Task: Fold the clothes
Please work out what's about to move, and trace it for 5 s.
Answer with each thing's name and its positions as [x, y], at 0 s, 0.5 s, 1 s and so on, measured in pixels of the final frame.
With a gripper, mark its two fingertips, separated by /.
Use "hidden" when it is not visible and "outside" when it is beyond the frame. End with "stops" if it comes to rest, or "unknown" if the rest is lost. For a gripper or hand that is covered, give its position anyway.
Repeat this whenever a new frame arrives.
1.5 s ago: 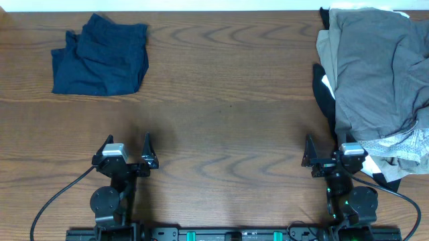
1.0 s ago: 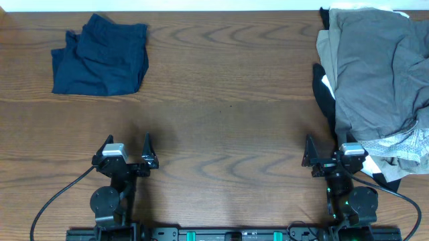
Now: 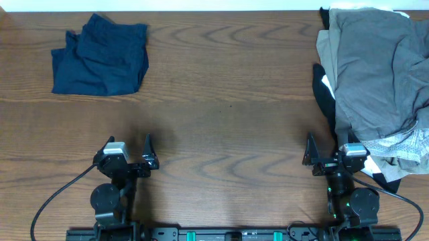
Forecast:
gray shorts: [383, 82] [383, 82] [383, 82] [383, 82] [383, 82] [383, 82] [381, 82] [371, 81] [340, 82] [295, 91] [249, 101]
robot's left gripper: [115, 139]/[150, 139] [115, 138]/[150, 137] [105, 106]/[141, 102] [131, 83]/[166, 84] [140, 86]/[172, 83] [140, 86]/[173, 83] [141, 86]/[173, 83] [132, 84]/[164, 80] [88, 90]/[124, 79] [87, 93]/[122, 82] [75, 97]/[109, 83]
robot's right gripper: [309, 133]/[347, 131] [310, 132]/[348, 129] [312, 101]/[352, 99] [312, 77]/[351, 75] [332, 79]/[359, 81] [329, 85]/[348, 87] [338, 85]/[344, 85] [347, 65]/[347, 65] [251, 59]/[251, 59] [184, 101]/[184, 101] [159, 116]/[162, 113]

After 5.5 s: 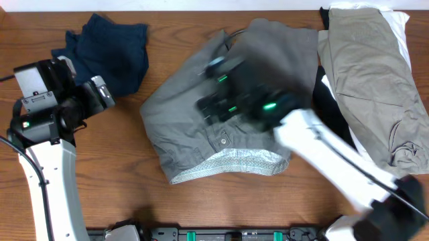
gray shorts: [237, 104] [237, 104] [237, 104] [238, 105] [243, 113] [248, 122] [251, 127] [251, 127] [251, 127] [251, 129] [255, 135]
robot's left gripper: [77, 102]/[111, 88] [129, 128]/[161, 120] [148, 145]/[177, 137] [155, 150]/[172, 145] [157, 148]/[170, 144] [157, 144]/[170, 140] [156, 140]/[169, 137] [154, 140]/[167, 137] stops
robot's right gripper: [204, 104]/[233, 88] [268, 131]/[302, 129] [274, 147]/[301, 150] [285, 149]/[285, 149] [305, 165]/[326, 171] [270, 150]/[288, 148] [251, 166]/[262, 162] [251, 170]/[256, 168] [254, 172]/[259, 171] [257, 175]/[257, 175] [272, 197]/[272, 197]

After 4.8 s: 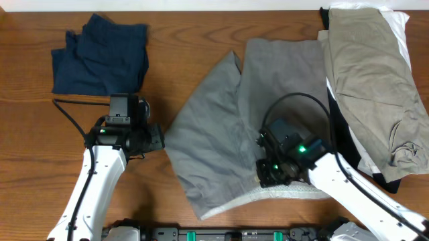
gray shorts: [251, 132] [259, 139] [259, 139] [259, 139] [259, 139] [259, 139] [259, 139] [256, 137] [251, 135] stops
robot's left gripper: [151, 139]/[165, 135] [152, 137]/[165, 134] [145, 119]/[167, 115] [150, 82]/[176, 78] [175, 82]/[197, 83] [198, 92]/[218, 96] [198, 100]/[214, 104] [201, 106]/[201, 106] [192, 73]/[193, 73] [177, 85]/[194, 87] [188, 101]/[203, 103]
robot's right gripper: [263, 180]/[263, 180] [267, 207]/[287, 207] [255, 143]/[278, 142] [268, 107]/[289, 106] [268, 108]/[288, 106] [269, 110]/[289, 108] [270, 110]/[290, 108] [270, 111]/[290, 109] [270, 111]/[290, 110] [277, 113]/[298, 113] [279, 112]/[301, 112]

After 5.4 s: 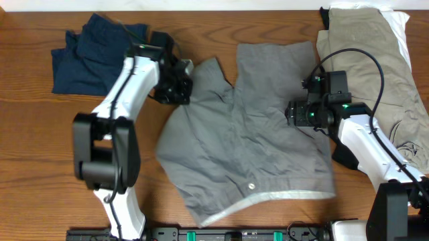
gray shorts: [247, 133] [245, 131] [243, 129] [240, 127] stops
robot's left gripper: [190, 99]/[190, 99] [219, 107]/[220, 107] [195, 109]/[223, 111] [148, 94]/[171, 88] [157, 101]/[173, 96] [164, 99]/[180, 94] [179, 86]/[181, 86] [182, 56]/[183, 56] [160, 66]/[163, 65] [160, 64]/[164, 63] [154, 53]/[157, 52]
robot's right gripper: [287, 112]/[309, 113] [292, 113]/[314, 114] [295, 110]/[317, 113] [294, 109]/[315, 111] [294, 109]/[314, 111] [293, 109]/[314, 111] [293, 109]/[314, 111] [293, 108]/[314, 110] [294, 122]/[314, 125] [309, 125]/[309, 125] [297, 123]/[297, 123]

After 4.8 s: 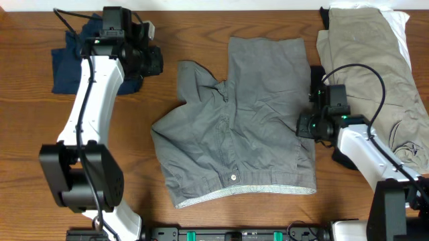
gray shorts: [241, 126] [238, 118] [230, 101] [227, 94] [227, 94] [233, 93] [248, 91] [283, 90] stops
robot's left gripper: [160, 62]/[163, 62] [154, 52]/[157, 52] [153, 53]/[157, 52] [155, 58]/[159, 58] [155, 59]/[159, 59] [155, 60]/[159, 59] [155, 58]/[159, 58] [160, 65]/[163, 64] [178, 105]/[187, 104] [196, 104]/[205, 101] [207, 108]/[226, 104]
robot's right gripper: [302, 126]/[302, 126] [291, 107]/[291, 107] [269, 66]/[271, 66] [268, 47]/[283, 48] [280, 67]/[307, 72] [304, 83]/[308, 83] [337, 60]/[337, 60] [350, 47]/[381, 52] [328, 56]/[357, 62] [323, 57]/[352, 62] [323, 59]/[352, 65]

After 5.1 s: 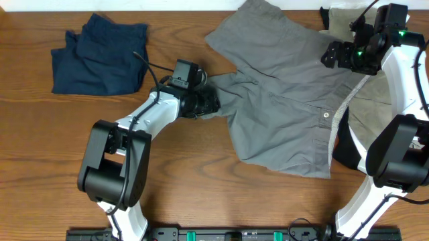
gray shorts: [286, 90] [283, 92] [247, 101] [239, 103] [239, 103] [240, 101] [243, 97] stops
robot's left gripper: [210, 108]/[222, 105] [208, 112]/[209, 111] [159, 96]/[165, 95] [145, 115]/[166, 109] [153, 138]/[158, 136] [161, 121]/[165, 120] [185, 91]/[189, 90] [201, 97]/[207, 97] [215, 95]/[221, 94] [206, 98]/[212, 98] [172, 85]/[183, 82]
robot's right gripper: [323, 59]/[351, 65] [322, 61]/[351, 66] [318, 64]/[347, 70] [306, 66]/[335, 69] stops

